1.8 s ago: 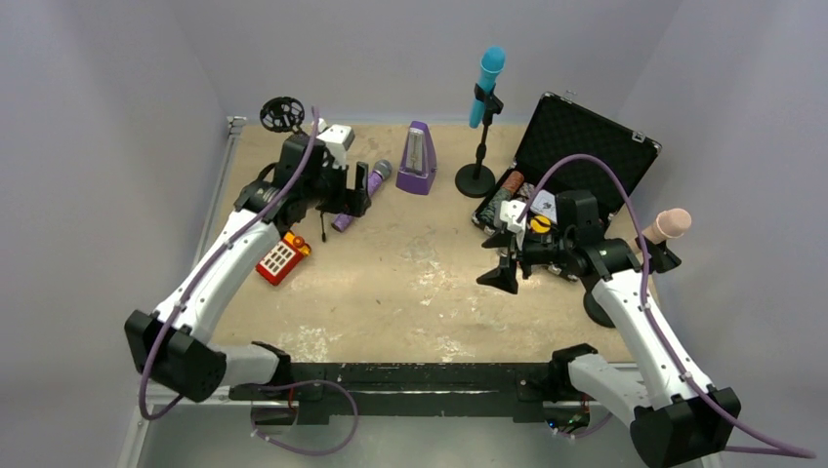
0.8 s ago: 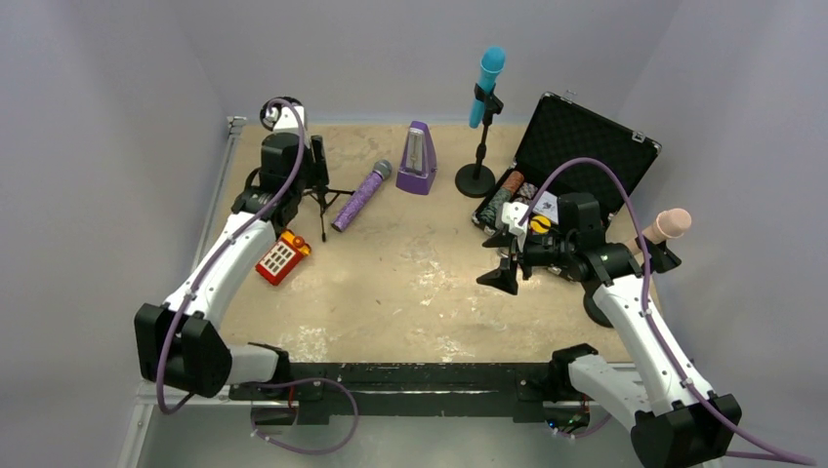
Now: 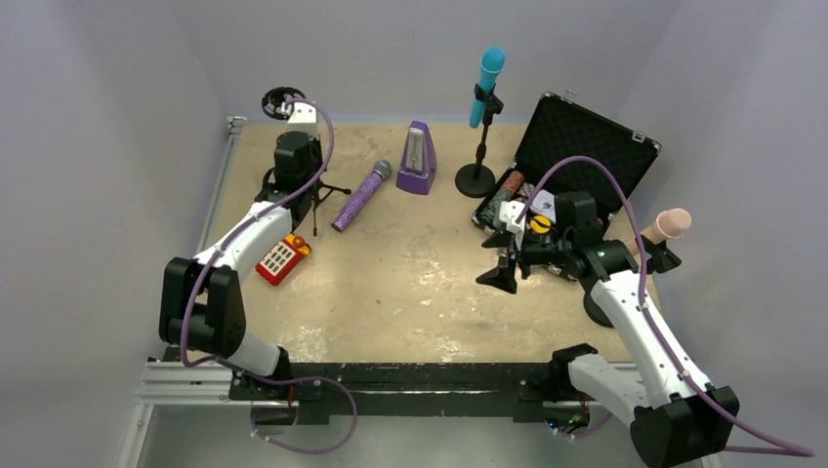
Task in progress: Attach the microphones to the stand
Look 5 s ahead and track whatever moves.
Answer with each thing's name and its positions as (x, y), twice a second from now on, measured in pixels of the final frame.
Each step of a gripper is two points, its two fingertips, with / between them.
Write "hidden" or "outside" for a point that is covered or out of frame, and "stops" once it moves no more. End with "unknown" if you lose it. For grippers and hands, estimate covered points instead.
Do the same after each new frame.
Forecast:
black tripod microphone stand: (305, 160) (318, 157) (396, 211) (416, 221) stops
purple glitter microphone: (361, 195) (361, 195) hidden (361, 195) (361, 195) (361, 195) (361, 195) (362, 196) (362, 196) (359, 221) (357, 250)
robot's left gripper: (307, 145)/(310, 145) (319, 144)/(323, 145) (399, 201)/(402, 203) (410, 217)/(425, 226) (352, 223)/(383, 239) (333, 189)/(366, 192) (339, 206)/(362, 212) (341, 215)/(360, 219) (339, 222)/(353, 225) (337, 257)/(347, 258) (337, 260)/(357, 262)

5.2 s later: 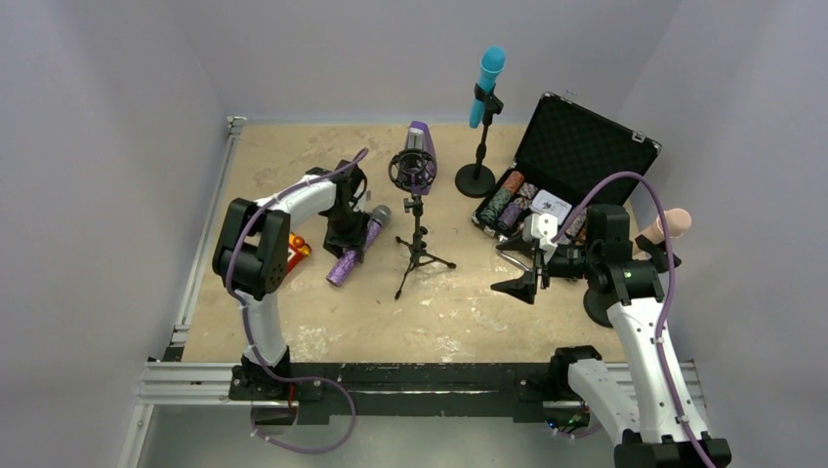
purple glitter microphone: (360, 244) (341, 242) (328, 202) (371, 129) (396, 107) (406, 119) (410, 144) (409, 164) (408, 168) (405, 158) (405, 102)
robot's left gripper: (343, 259)/(362, 261) (335, 269)/(349, 270) (318, 227)/(332, 228) (369, 150)/(380, 156) (402, 138)/(412, 144) (411, 152)/(419, 158) (371, 142)/(388, 165) (405, 152)/(426, 169) (409, 147)/(422, 160) (401, 135)/(414, 144) (397, 70)/(415, 78)
robot's right gripper: (492, 285)/(497, 247) (494, 282)/(498, 245) (480, 278)/(477, 237) (407, 227)/(408, 198) (397, 193)/(403, 178) (394, 194)/(396, 185) (405, 221)/(407, 209) (409, 231)/(410, 217) (411, 236)/(411, 222) (436, 226)/(436, 191) (468, 262)/(472, 221)

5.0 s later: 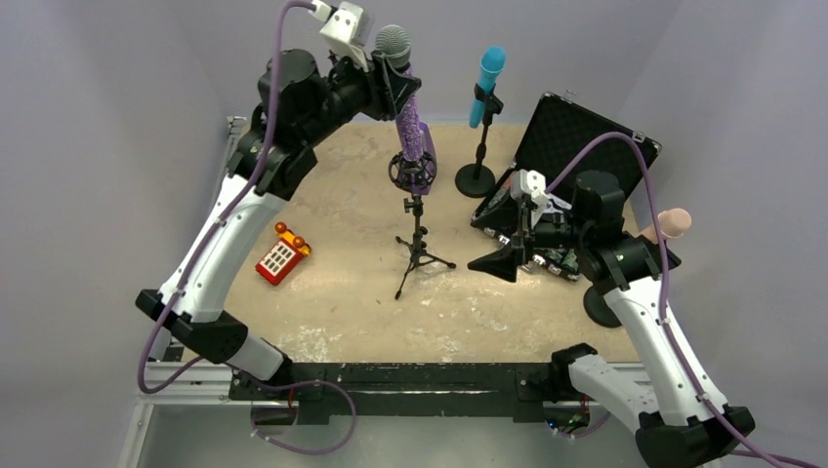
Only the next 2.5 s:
purple glitter microphone: (405, 97) (403, 108) (405, 137) (408, 162) stops
robot's left gripper: (400, 71)/(418, 78) (399, 85)/(416, 92) (407, 115)/(421, 125) (402, 146)/(423, 162) (333, 152)/(371, 173) (255, 234)/(297, 248)
robot's right gripper: (468, 263)/(472, 224) (472, 263)/(474, 223) (473, 265)/(475, 225) (473, 270)/(475, 230) (492, 247)/(512, 205) (543, 226)/(590, 196)

